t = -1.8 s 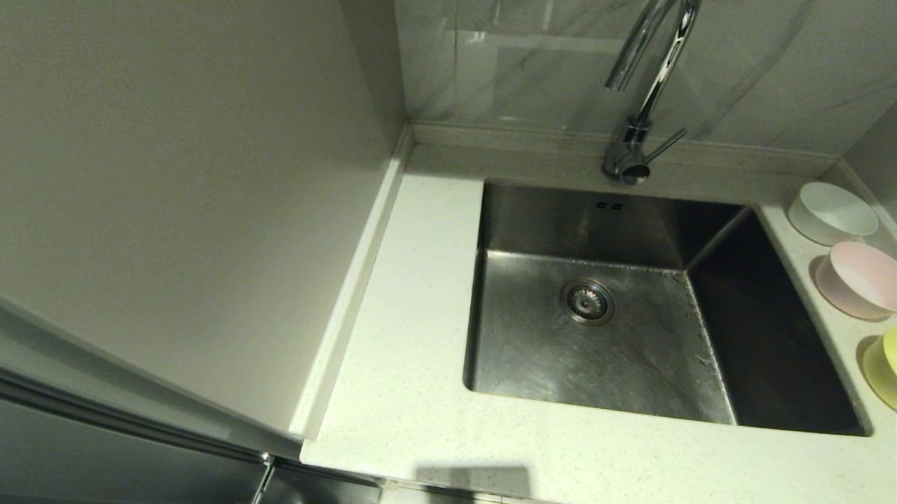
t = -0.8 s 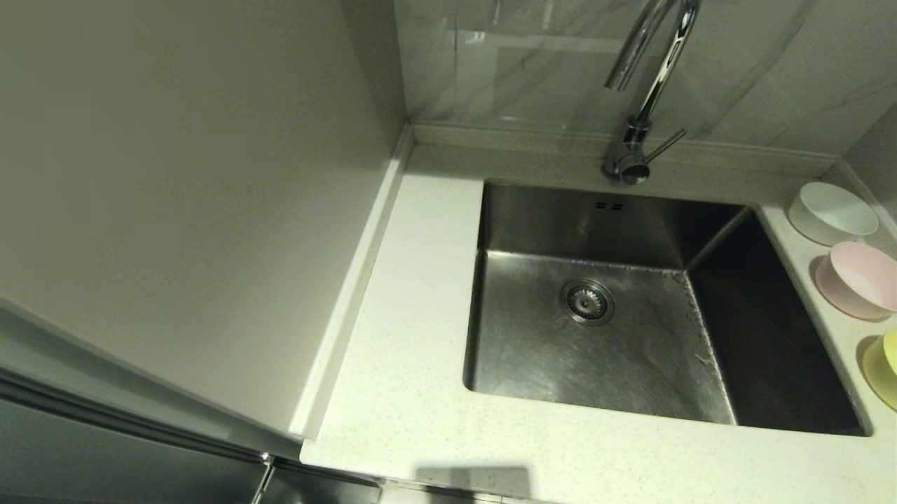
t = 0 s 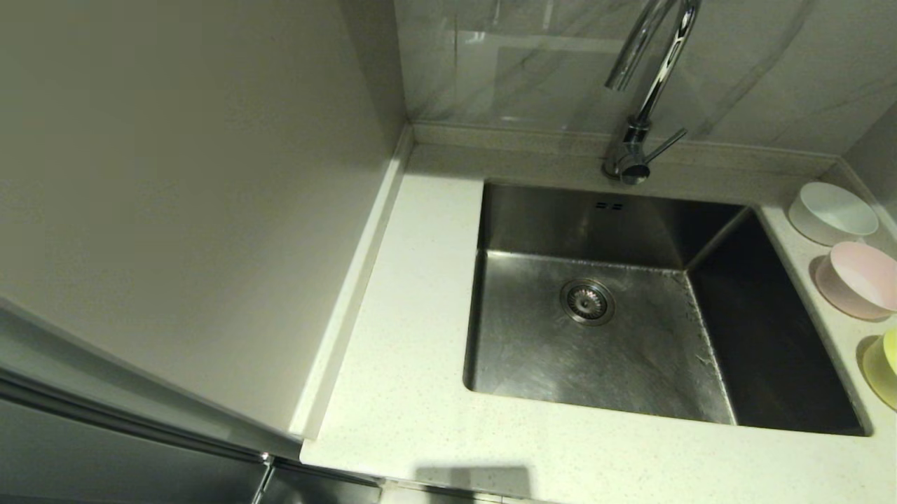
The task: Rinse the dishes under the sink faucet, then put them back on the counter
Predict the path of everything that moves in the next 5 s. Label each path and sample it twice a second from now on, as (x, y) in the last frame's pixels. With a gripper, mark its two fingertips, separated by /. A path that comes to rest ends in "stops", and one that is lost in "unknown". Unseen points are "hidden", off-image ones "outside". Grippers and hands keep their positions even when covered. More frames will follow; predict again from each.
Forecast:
pink bowl: (861, 281) (861, 281) (861, 281) (861, 281) (861, 281) (861, 281) (861, 281) (870, 287) (880, 293) (875, 267) (868, 236)
yellow bowl: (894, 371) (894, 371) (894, 371) (894, 371) (894, 371) (894, 371) (894, 371) (895, 374) (895, 376) (896, 388) (896, 402)
robot's right gripper: outside outside outside outside outside (868, 246)/outside (840, 281)/outside (821, 295)/(892, 289) (839, 301)/(858, 299) (837, 279)/(839, 279) (858, 236)/(860, 236)

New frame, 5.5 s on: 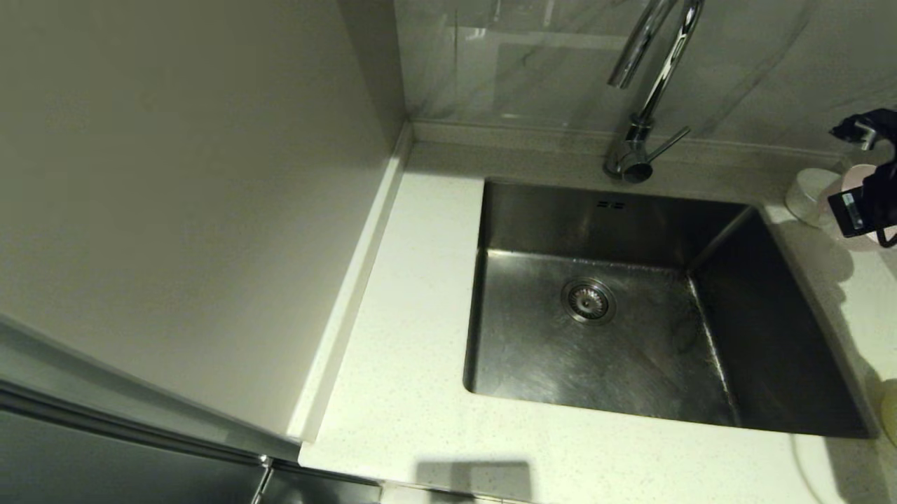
pink bowl: (862, 207) (761, 248) (700, 282) (678, 294) (669, 299) (660, 304) stops
robot's right gripper: (825, 226)/(826, 225) (728, 265)/(730, 264) (673, 301)/(674, 300) (648, 317)/(649, 316) (641, 324)/(642, 323) (633, 322)/(653, 304) (660, 297)/(693, 271) (697, 217)/(731, 206) (751, 149)/(752, 149) (722, 141)/(723, 141) (708, 109)/(709, 110)

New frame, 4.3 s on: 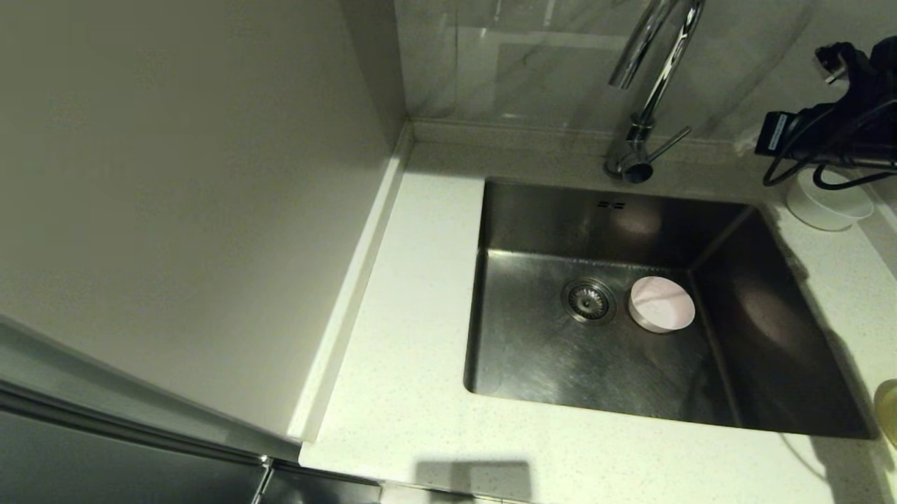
robot's right gripper: (739, 143)/(740, 143) (715, 125)/(716, 126) (695, 103)/(696, 103) (676, 122)/(677, 122) (676, 132)/(677, 132) (685, 141)/(685, 141) (694, 140)/(695, 140) (749, 209)/(750, 209) (788, 210)/(790, 210) (796, 202)/(798, 202) (781, 190)/(782, 189)

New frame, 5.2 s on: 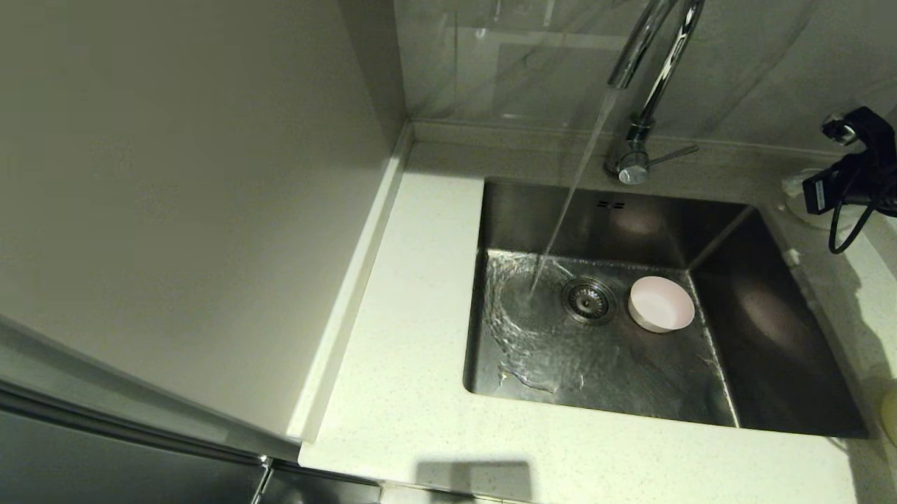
pale blue bowl: (828, 199) (828, 199) (828, 199) (828, 199) (832, 193) (837, 183) (802, 199) (714, 246) (640, 279) (596, 282) (589, 286)
robot's right gripper: (784, 186)/(788, 185) (779, 197)/(816, 181) (781, 198)/(832, 178) (772, 214)/(826, 193) (788, 204)/(813, 195) (808, 181)/(810, 181) (789, 196)/(791, 195) (681, 241)/(681, 240) (614, 278)/(615, 278) (573, 292)/(574, 291) (565, 299)/(566, 298)

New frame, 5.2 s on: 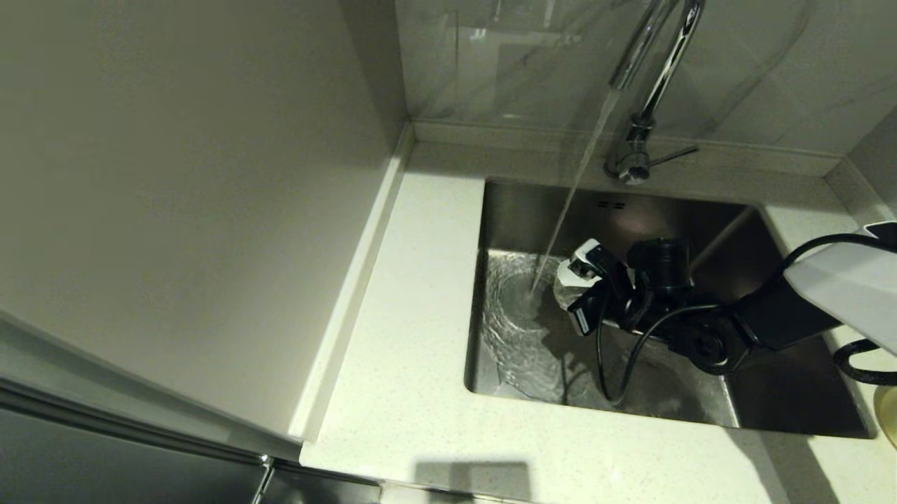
pale blue bowl: (586, 287) (577, 301) (567, 315) stops
robot's right gripper: (563, 296)/(564, 295) (559, 305)/(573, 295) (559, 300)/(589, 279) (631, 281)/(675, 257) (705, 241)/(762, 219) (760, 250)/(833, 239) (847, 244)/outside outside outside outside (873, 378)/outside

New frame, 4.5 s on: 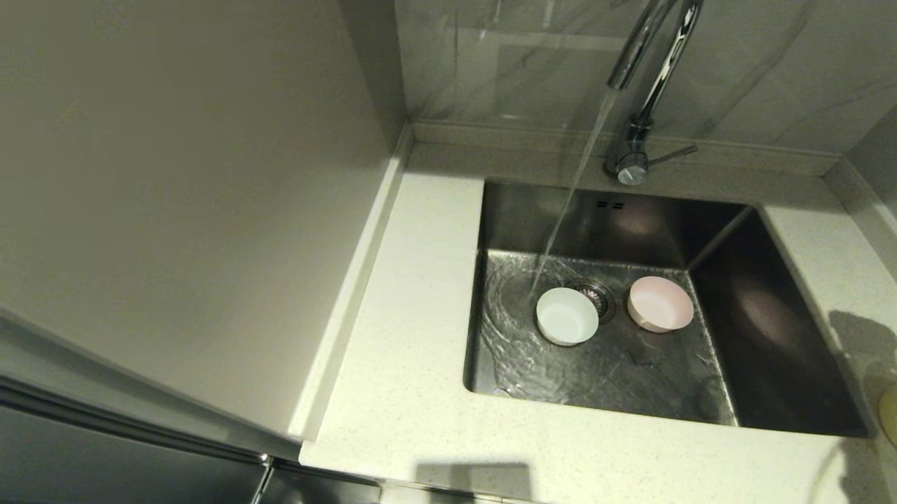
yellow bowl: (896, 414) (896, 414) (896, 414) (896, 406) (896, 396) (857, 352) (761, 333) (703, 327) (663, 321) (653, 332) (648, 345)
robot's right gripper: outside (872, 376)/outside (866, 381)/outside outside outside (825, 347)/(827, 346) (707, 326)/(709, 326) (647, 348)/(649, 347) (621, 325)/(623, 325) (625, 345)/(627, 344) (619, 356)/(620, 356)

